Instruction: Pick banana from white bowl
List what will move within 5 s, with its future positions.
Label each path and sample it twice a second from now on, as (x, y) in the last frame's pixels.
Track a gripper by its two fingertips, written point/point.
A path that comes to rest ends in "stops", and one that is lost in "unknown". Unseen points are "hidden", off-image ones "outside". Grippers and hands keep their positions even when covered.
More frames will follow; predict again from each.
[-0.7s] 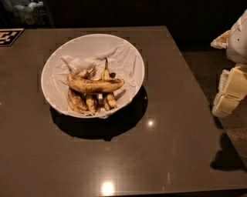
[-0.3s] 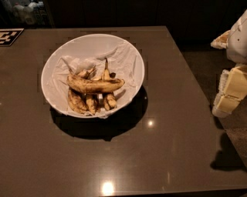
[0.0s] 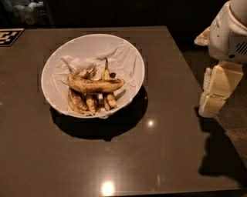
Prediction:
robot gripper: (206, 115)/(196, 42) (180, 115)/(161, 40) (160, 115)/(138, 39) (137, 113)/(118, 39) (119, 110)/(101, 39) (105, 107)/(89, 38) (93, 105)/(81, 42) (88, 105)/(81, 50) (88, 105)/(85, 56) (88, 105)/(88, 61) (89, 101)/(90, 71)

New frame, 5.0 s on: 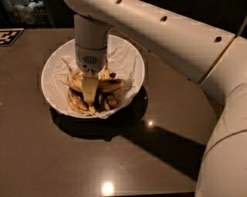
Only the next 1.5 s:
robot gripper: (89, 101)/(90, 71) (89, 97)/(90, 76) (93, 96)/(94, 76) (98, 95)/(98, 75)

